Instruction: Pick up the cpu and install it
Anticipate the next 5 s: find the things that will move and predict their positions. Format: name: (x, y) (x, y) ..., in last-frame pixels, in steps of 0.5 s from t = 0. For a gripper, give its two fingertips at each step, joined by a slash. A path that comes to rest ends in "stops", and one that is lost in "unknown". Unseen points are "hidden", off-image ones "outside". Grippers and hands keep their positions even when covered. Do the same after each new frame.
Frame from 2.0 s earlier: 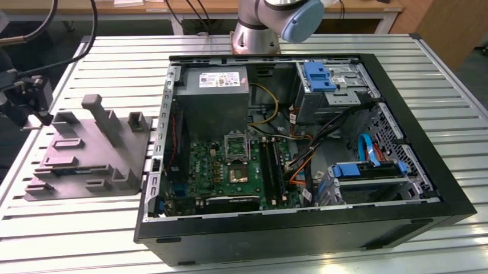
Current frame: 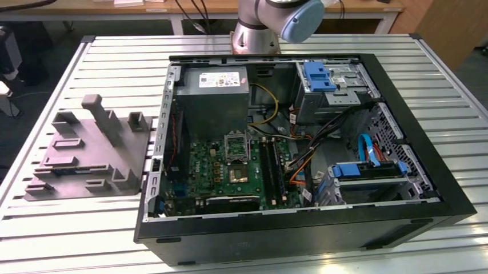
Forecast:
square CPU chip: (3, 94) (0, 89) hidden hidden hidden hidden (0, 83) stops
gripper: (21, 95)/outside (15, 88)/outside (10, 83)/outside (10, 83)/outside (11, 83)/outside (14, 83)/outside (16, 82)/outside (19, 82)/outside (21, 82)/outside stops

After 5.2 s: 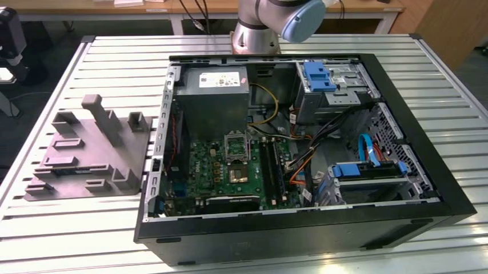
square CPU chip: (3, 81) (5, 81) (6, 81) (8, 81) (9, 81) (11, 81) (13, 81) (15, 81) (17, 81) stops
gripper: (25, 82)/outside (27, 82)/(1, 83) (28, 82)/(3, 83) (30, 82)/(4, 83) (31, 82)/(5, 83) (33, 82)/(7, 83) (35, 82)/(9, 83) (37, 81)/(12, 83) (39, 81)/(14, 83) stops

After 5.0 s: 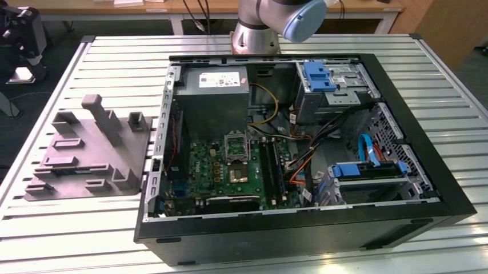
square CPU chip: (21, 81) (22, 81) (24, 81) (26, 81) (28, 81) (30, 81) (31, 81) (33, 81) (35, 81) (37, 81) (40, 81)
gripper: (43, 81)/(18, 82) (45, 81)/(19, 82) (46, 81)/(21, 82) (48, 81)/(23, 82) (49, 81)/(24, 82) (51, 81)/(25, 82) (52, 81)/(27, 82) (54, 81)/(29, 82) (57, 81)/(31, 82) (59, 80)/(34, 82) (61, 80)/(36, 82)

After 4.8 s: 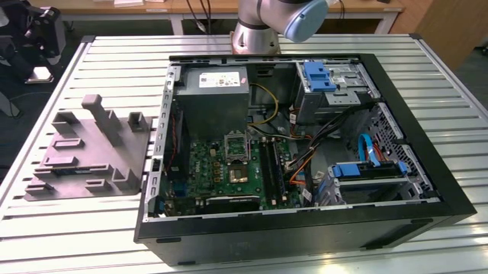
square CPU chip: (39, 81) (41, 81) (43, 81) (45, 81) (47, 80) (49, 80) (51, 80) (54, 80) (56, 80) (59, 80) (61, 80)
gripper: (60, 80)/(35, 82) (62, 80)/(37, 81) (64, 80)/(39, 81) (66, 80)/(41, 81) (68, 80)/(43, 81) (70, 80)/(45, 81) (72, 80)/(47, 81) (75, 80)/(50, 81) (77, 80)/(52, 81) (79, 80)/(54, 81) (82, 79)/(57, 81)

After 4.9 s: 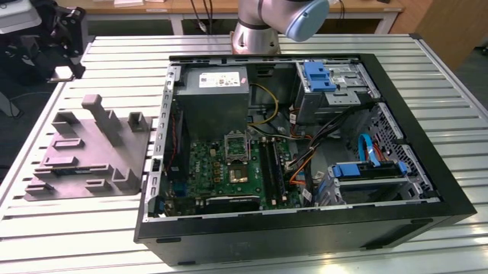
square CPU chip: (61, 80) (63, 79) (66, 79) (69, 79) (72, 79) (75, 79) (77, 79) (80, 79) (82, 78) (84, 78) (87, 78)
gripper: (81, 79)/(56, 81) (84, 79)/(59, 80) (86, 79)/(61, 80) (88, 79)/(64, 80) (91, 79)/(66, 80) (94, 79)/(69, 80) (97, 79)/(72, 80) (99, 79)/(74, 80) (101, 79)/(76, 80) (103, 78)/(78, 80) (105, 78)/(81, 79)

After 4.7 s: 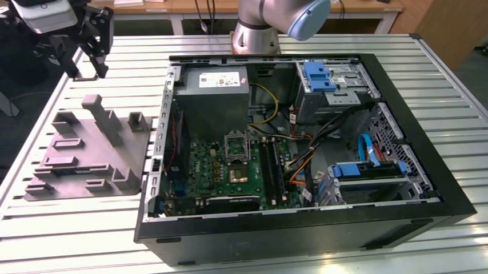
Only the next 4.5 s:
square CPU chip: (85, 78) (88, 78) (90, 78) (92, 78) (94, 78) (96, 78) (98, 78) (100, 78) (102, 78) (105, 78)
gripper: (104, 78)/(79, 80) (106, 78)/(82, 79) (108, 78)/(84, 79) (110, 78)/(86, 79) (112, 78)/(88, 79) (114, 78)/(90, 79) (116, 78)/(92, 79) (118, 78)/(94, 79) (120, 78)/(96, 79) (123, 78)/(98, 79)

